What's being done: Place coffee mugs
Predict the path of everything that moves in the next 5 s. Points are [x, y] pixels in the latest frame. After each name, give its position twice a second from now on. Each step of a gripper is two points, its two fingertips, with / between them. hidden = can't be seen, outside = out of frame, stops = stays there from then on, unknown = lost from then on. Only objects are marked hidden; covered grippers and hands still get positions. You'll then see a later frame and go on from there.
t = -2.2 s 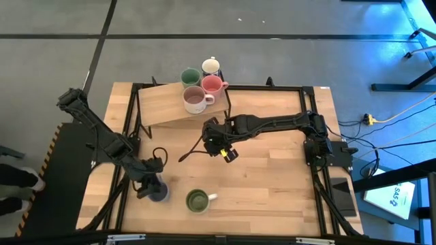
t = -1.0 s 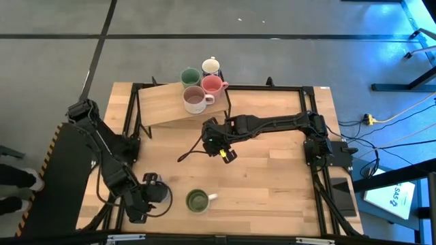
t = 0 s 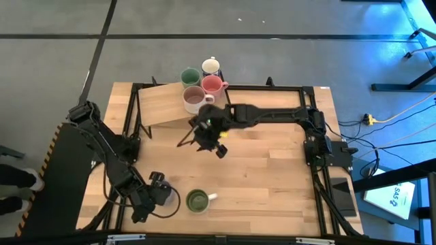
purple mug: [164, 194] [175, 177] [181, 169] [184, 167] [186, 165] [185, 164] [184, 163] [175, 153] [163, 129] [160, 111] [161, 109]
robot's left gripper: [159, 201]/[159, 202] [165, 185]/[165, 186] [175, 178]/[174, 178] [176, 177]/[175, 177] [177, 173]/[177, 174] [178, 171]/[178, 171] [183, 171]/[180, 176] [182, 171]/[181, 178] [172, 157]/[173, 165] [170, 152]/[172, 160] [170, 151]/[172, 159]
robot's right gripper: [197, 151]/[192, 145] [192, 162]/[186, 157] [190, 161]/[184, 156] [188, 155]/[182, 151] [193, 158]/[187, 153] [189, 155]/[188, 154] [189, 155]/[188, 155] [185, 146]/[184, 145] [171, 125]/[171, 124] [171, 105]/[172, 104] [171, 103]/[171, 102]

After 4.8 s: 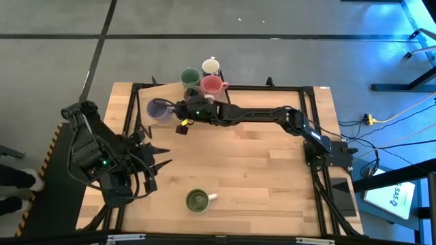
purple mug: [161, 110] [161, 108] [161, 109] [160, 109] [160, 109] [160, 109] [160, 109] [160, 109] [160, 107] [160, 101] [158, 95]
robot's left gripper: [170, 151]/[172, 159] [170, 150]/[172, 158] [170, 150]/[172, 158] [170, 150]/[172, 158] [169, 152]/[171, 160] [169, 152]/[171, 157] [165, 136]/[165, 136] [159, 127]/[159, 127] [160, 116]/[160, 116] [161, 105]/[161, 105] [161, 95]/[161, 95]
robot's right gripper: [171, 107]/[171, 106] [171, 106]/[172, 105] [171, 107]/[172, 105] [169, 108]/[171, 102] [165, 107]/[167, 96] [161, 125]/[161, 124] [177, 108]/[177, 108] [208, 75]/[208, 75] [213, 75]/[213, 75] stops

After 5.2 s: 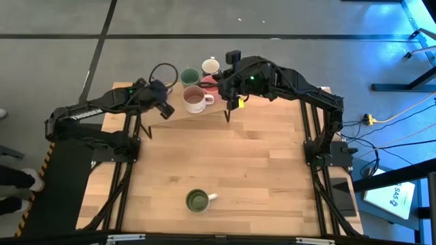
white mug with green interior: [199, 201] [199, 201] [199, 201] [199, 201] [199, 201] [198, 201] [195, 198] [190, 191] [185, 173] [184, 161] [183, 157]
robot's left gripper: [164, 94]/[164, 94] [178, 109]/[178, 109] [166, 142]/[164, 145] [163, 163]/[160, 167] [167, 201]/[162, 205] [170, 214]/[166, 218] [181, 201]/[178, 205] [176, 190]/[172, 199] [172, 167]/[170, 176] [179, 160]/[176, 168] [179, 160]/[176, 168]
robot's right gripper: [213, 76]/[213, 76] [217, 109]/[217, 107] [211, 176]/[206, 167] [217, 199]/[212, 189] [215, 201]/[211, 191] [213, 199]/[211, 196] [209, 196]/[209, 195] [202, 185]/[202, 183] [197, 164]/[197, 162] [197, 156]/[196, 154] [196, 153]/[196, 151]

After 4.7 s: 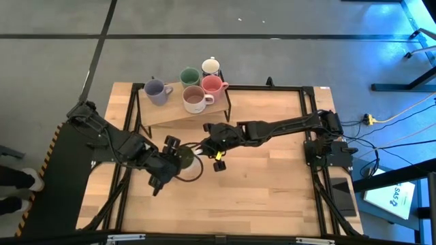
white mug with green interior: [184, 159] [182, 156] [178, 143] [172, 128] [165, 115] [162, 112] [162, 112] stops
robot's left gripper: [180, 160]/[177, 168] [178, 159]/[175, 167] [175, 157]/[174, 164] [166, 133]/[166, 141] [160, 124]/[160, 132] [160, 124]/[160, 132] [159, 124]/[160, 132] [159, 124]/[160, 132] [159, 124]/[160, 132] [166, 127]/[166, 135] [159, 109]/[159, 118]
robot's right gripper: [197, 155]/[197, 153] [195, 152]/[194, 151] [191, 147]/[191, 145] [187, 131]/[187, 129] [173, 113]/[173, 111] [172, 110]/[173, 108] [172, 110]/[173, 108] [172, 108]/[174, 104] [171, 112]/[173, 105] [188, 100]/[188, 90] [279, 81]/[280, 69]

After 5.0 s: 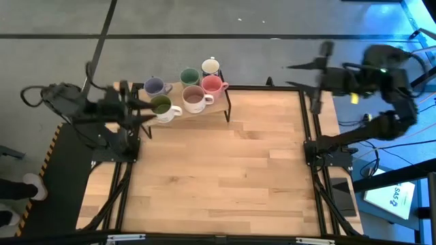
robot's left gripper: [159, 109]/[159, 118] [157, 117]/[156, 124] [164, 130]/[163, 135] [169, 141]/[168, 146] [169, 153]/[166, 159] [171, 147]/[169, 153] stops
robot's right gripper: [279, 81]/[280, 69] [296, 107]/[299, 98] [281, 125]/[283, 117] [275, 126]/[277, 119] [272, 131]/[274, 124] [272, 130]/[274, 123] [272, 140]/[272, 132] stops

